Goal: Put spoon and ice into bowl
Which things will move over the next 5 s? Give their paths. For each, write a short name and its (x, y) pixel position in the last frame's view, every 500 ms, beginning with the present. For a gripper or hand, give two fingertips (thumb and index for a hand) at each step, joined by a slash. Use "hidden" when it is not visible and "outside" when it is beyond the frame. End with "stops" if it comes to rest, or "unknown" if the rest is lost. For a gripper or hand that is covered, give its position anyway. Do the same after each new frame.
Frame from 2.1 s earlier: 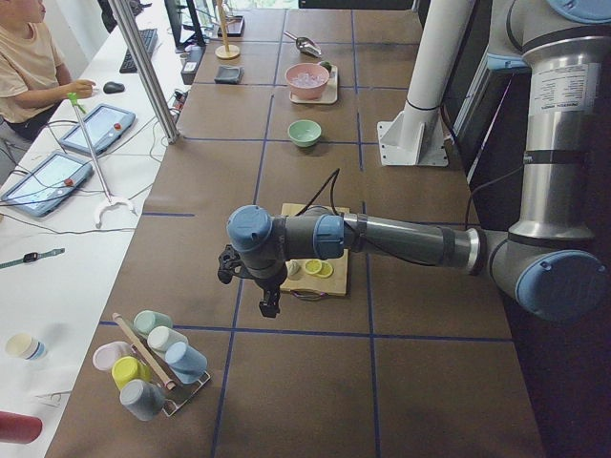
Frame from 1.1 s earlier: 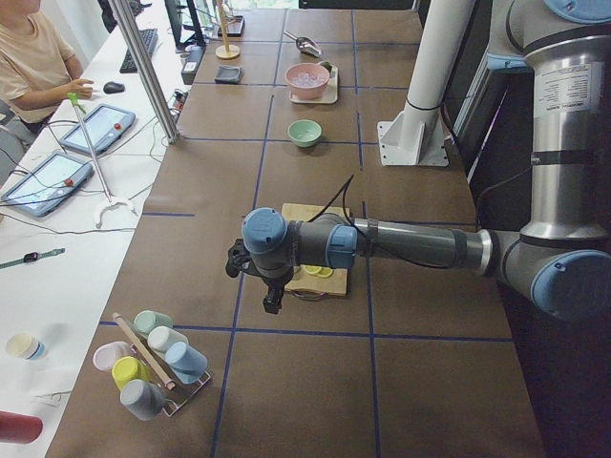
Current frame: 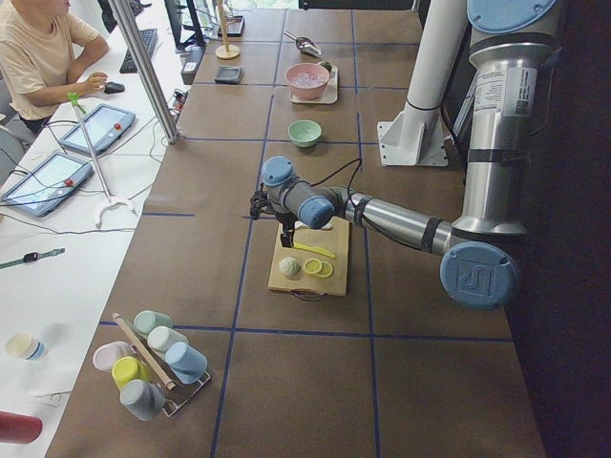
white spoon: (308, 225) (308, 225) (308, 225) (308, 225) (307, 211) (304, 174) (302, 140) (304, 131) (308, 125) (314, 132) (314, 132)
human hand (person's right) on the left: (100, 78)/(108, 81) (99, 79)/(107, 82) (99, 79)/(106, 82) (105, 80)/(114, 85) (114, 82)/(124, 88) stops
robot's left gripper: (291, 246)/(296, 223) (299, 238)/(303, 217) (304, 231)/(308, 213) (307, 230)/(308, 223) (308, 225)/(308, 221) (298, 184)/(299, 181) (304, 141)/(304, 138) (308, 124)/(308, 121) (307, 128)/(308, 125) (307, 131)/(308, 119) (297, 126)/(299, 106)
robot's right gripper: (307, 10)/(307, 4) (308, 11)/(307, 5) (308, 11)/(308, 5) (308, 11)/(308, 5) (308, 11)/(308, 5) (308, 11)/(308, 5) (305, 13)/(305, 8) (300, 17)/(300, 13) (297, 29)/(298, 25) (297, 41)/(300, 37) (294, 53)/(298, 48)

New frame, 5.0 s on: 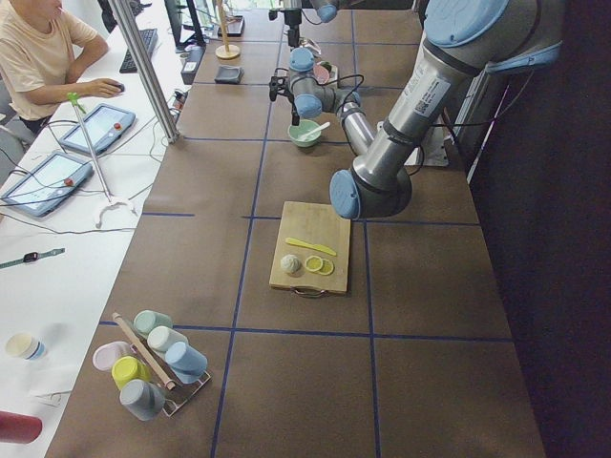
human hand (person's right) on the left: (114, 83)/(124, 88) (114, 83)/(124, 88) (114, 83)/(124, 88) (114, 83)/(124, 88) (112, 81)/(123, 86) (94, 59)/(104, 61) (76, 36)/(86, 36) (57, 13)/(68, 10) (59, 16)/(69, 13) (60, 18)/(71, 15) (61, 20)/(72, 17)
robot's left gripper: (296, 125)/(298, 106) (295, 127)/(296, 107) (295, 129)/(297, 109) (296, 130)/(297, 109) (296, 130)/(298, 109) (296, 126)/(297, 105) (293, 133)/(294, 111) (293, 135)/(295, 113) (295, 142)/(296, 120) (294, 174)/(296, 151) (291, 211)/(297, 188)
robot's right gripper: (294, 55)/(297, 50) (295, 76)/(299, 69) (300, 78)/(303, 70) (304, 81)/(307, 73) (306, 80)/(307, 78) (308, 77)/(309, 75) (304, 87)/(305, 86) (299, 113)/(301, 111) (302, 122)/(304, 119) (291, 92)/(298, 87) (280, 28)/(287, 27)

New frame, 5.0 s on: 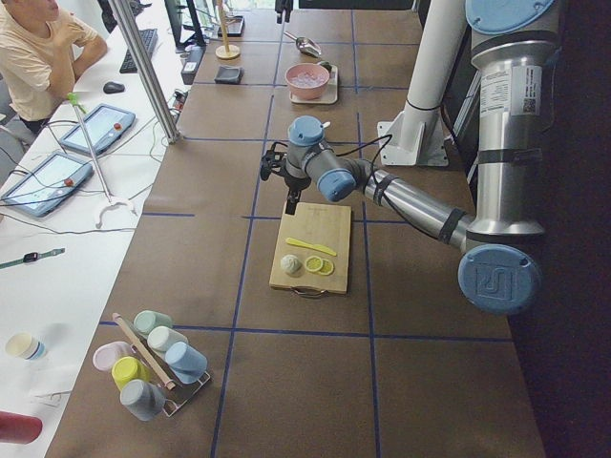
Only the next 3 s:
human hand (person's right) on the left: (61, 20)/(73, 17) (61, 21)/(73, 19) (61, 21)/(72, 19) (61, 19)/(70, 15) (60, 18)/(67, 12) (55, 19)/(61, 10) (51, 21)/(55, 9)
robot's left gripper: (290, 214)/(297, 190) (275, 263)/(286, 238) (268, 311)/(281, 282) (271, 321)/(282, 289) (274, 324)/(285, 291) stops
robot's right gripper: (280, 25)/(288, 23) (301, 11)/(302, 7) (308, 9)/(306, 1) stops

